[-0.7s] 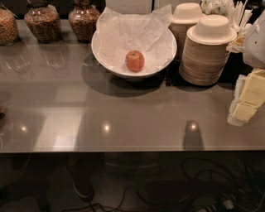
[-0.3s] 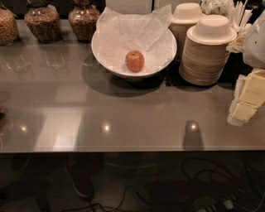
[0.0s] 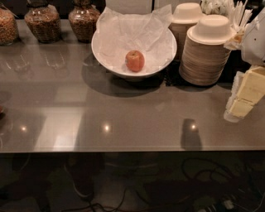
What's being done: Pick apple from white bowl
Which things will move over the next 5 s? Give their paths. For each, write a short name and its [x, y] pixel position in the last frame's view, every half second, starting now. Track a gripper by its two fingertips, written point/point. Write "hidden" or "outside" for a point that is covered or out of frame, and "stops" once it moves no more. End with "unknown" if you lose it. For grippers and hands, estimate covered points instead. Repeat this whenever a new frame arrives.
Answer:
robot gripper: [230, 120]/[225, 46] [202, 100]/[211, 32] [177, 80]/[195, 16] [152, 60]/[171, 4] [140, 54]/[158, 2] [138, 56]/[156, 4] [135, 58]/[152, 8] [135, 57]/[149, 17] [134, 61]/[144, 28] [133, 67]/[139, 40] [133, 68]/[137, 46]

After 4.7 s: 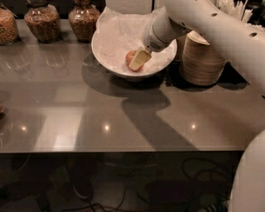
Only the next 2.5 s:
red apple: [135, 61] [135, 60] [135, 60] [136, 59] [137, 60] [138, 53]
robot gripper: [133, 68]/[138, 44] [132, 68]/[137, 47] [132, 68]/[136, 49] [132, 68]/[136, 51] [133, 68]/[137, 52] [134, 62]/[139, 45]

